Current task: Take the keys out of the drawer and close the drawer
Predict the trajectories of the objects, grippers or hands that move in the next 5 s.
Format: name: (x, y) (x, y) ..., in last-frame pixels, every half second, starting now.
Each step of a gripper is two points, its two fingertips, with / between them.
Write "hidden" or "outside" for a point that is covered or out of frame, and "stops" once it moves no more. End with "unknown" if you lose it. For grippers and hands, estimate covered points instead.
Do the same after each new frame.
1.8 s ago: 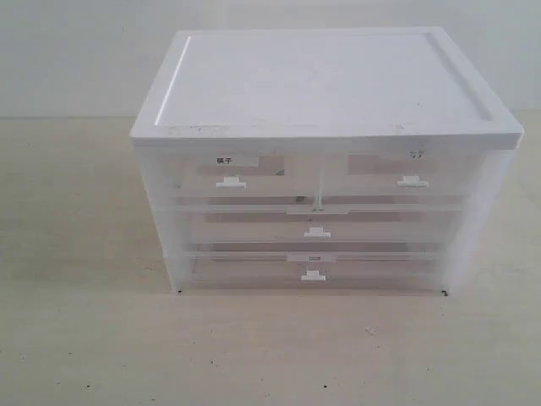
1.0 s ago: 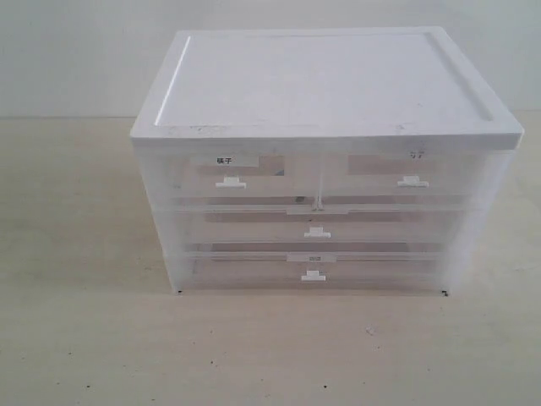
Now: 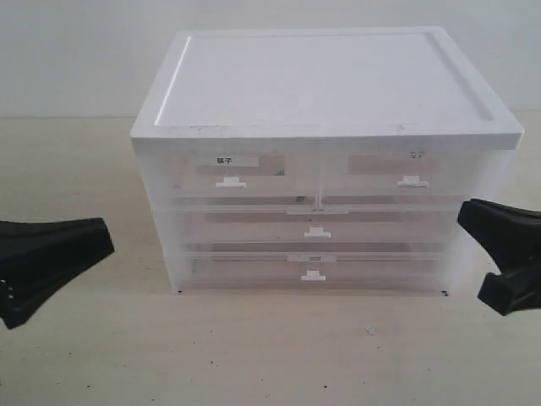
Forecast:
wide translucent drawer: (316, 220) (316, 220) (316, 220) (316, 220) (316, 220) (307, 213) (305, 218) stops
white plastic drawer cabinet: (323, 159) (323, 159) (323, 159) (323, 159) (323, 159) (314, 156) stops
robot's left gripper: (110, 230)/(112, 233) (307, 273)/(313, 290) (336, 246)/(336, 280) (324, 221)/(324, 251) (328, 223)/(328, 246) (306, 221)/(306, 225) (324, 253)/(324, 257) (324, 252)/(324, 255) (327, 239)/(338, 273) (358, 251)/(380, 304) (355, 272)/(372, 326)
robot's right gripper: (459, 208)/(459, 208) (432, 176)/(432, 176) (432, 176)/(432, 176) (432, 176)/(432, 176) (432, 177)/(432, 177) (432, 178)/(432, 178) (436, 174)/(436, 174) (436, 175)/(436, 175) (436, 177)/(436, 177) (437, 178)/(437, 178) (435, 182)/(435, 182)

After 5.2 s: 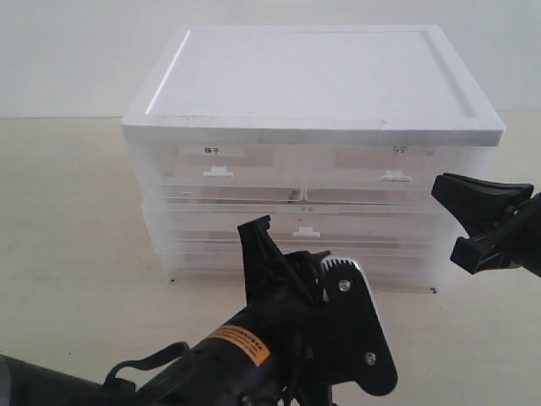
wide translucent drawer: (305, 218) (305, 218) (305, 217) (305, 213) (305, 217) (305, 224) (304, 239) stops
keys with blue fob: hidden hidden hidden hidden hidden (299, 188) (300, 201) stops
robot's left gripper: (325, 256)/(345, 306) (287, 247)/(294, 289) (296, 225)/(299, 264) (301, 210)/(304, 241) (299, 221)/(299, 225) (302, 237)/(302, 241) (301, 277)/(301, 281) (324, 318)/(324, 322) (366, 307)/(367, 314) (318, 221)/(325, 299) (313, 208)/(321, 266)

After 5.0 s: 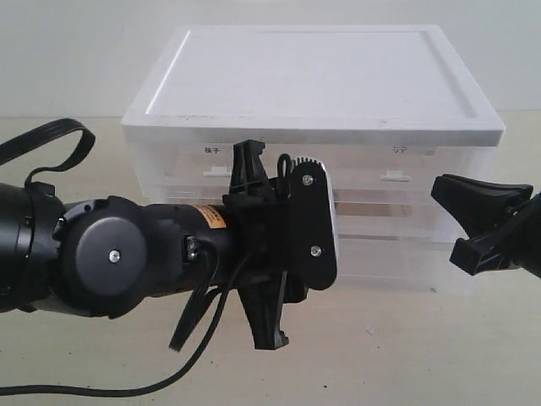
wide translucent drawer: (304, 239) (304, 241) (306, 254) (307, 269) stops
keys with blue fob: (300, 201) (301, 204) (304, 218) (306, 235) (306, 241) (307, 236) (308, 232) (311, 231) (314, 233) (313, 245) (312, 242)
robot's left gripper: (313, 208)/(321, 266) (312, 237)/(317, 274) (318, 282)/(319, 312) (316, 300)/(316, 328) (312, 232)/(329, 302) (285, 198)/(333, 230) (288, 220)/(335, 249) (292, 224)/(318, 239) (302, 228)/(325, 244) (314, 216)/(339, 235) (308, 209)/(332, 229)

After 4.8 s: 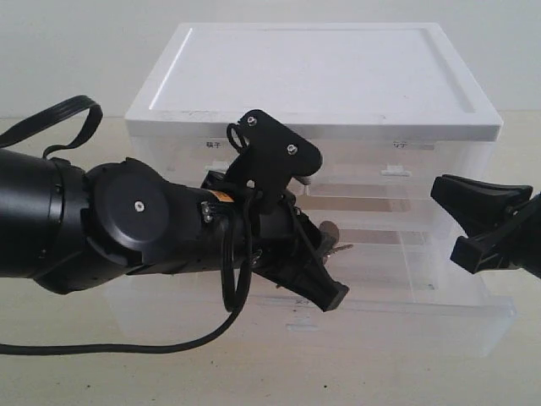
wide translucent drawer: (306, 271) (306, 271) (306, 271) (306, 271) (305, 269) (303, 261) (303, 258) (302, 233) (303, 228) (304, 225) (305, 213)
keys with blue fob: (313, 247) (310, 235) (280, 282) (249, 329) (232, 364) (234, 382) stops
robot's left gripper: (308, 224)/(331, 244) (310, 171)/(337, 192) (310, 134)/(339, 162) (268, 319)/(288, 365) (227, 301)/(248, 333) (223, 291)/(250, 330) (267, 289)/(270, 294) (276, 246)/(279, 249) (289, 240)/(292, 243) (278, 254)/(281, 257) (280, 223)/(283, 226)
robot's right gripper: (434, 184)/(434, 184) (434, 184)/(434, 184) (436, 182)/(436, 182) (437, 182)/(437, 182) (437, 185)/(437, 185) (437, 185)/(437, 185) (431, 184)/(431, 184) (419, 184)/(419, 184) stops

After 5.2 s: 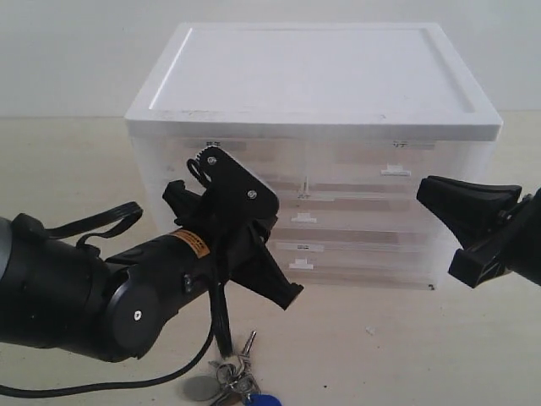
keys with blue fob: (234, 382) (235, 381) (237, 381) (229, 344) (233, 340) (238, 337) (246, 335) (279, 332) (280, 332) (282, 331) (293, 317)
robot's left gripper: (269, 218)/(272, 221) (295, 344)/(297, 349) outside (285, 329)/(286, 333) (263, 304)/(266, 308) (199, 333)/(201, 336) (230, 335)/(232, 338) (271, 315)/(274, 318) (266, 310)/(269, 314) (274, 379)/(276, 383) (277, 317)/(279, 320)

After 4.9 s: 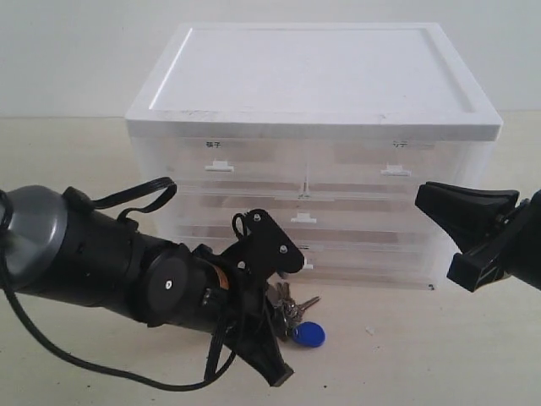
keys with blue fob: (290, 317) (304, 319) (312, 320) (309, 316) (303, 301) stops
robot's left gripper: (272, 322)/(274, 325) (289, 315)/(291, 318) (321, 311)/(323, 314) (332, 339)/(334, 343) (343, 313)/(345, 317) (342, 210)/(345, 214) (256, 195)/(259, 200) (241, 237)/(245, 241) stops
robot's right gripper: (417, 192)/(417, 192) (417, 191)/(417, 191) (417, 192)/(417, 192) (417, 194)/(417, 194) (417, 192)/(417, 192) (484, 157)/(484, 157) outside outside outside outside outside

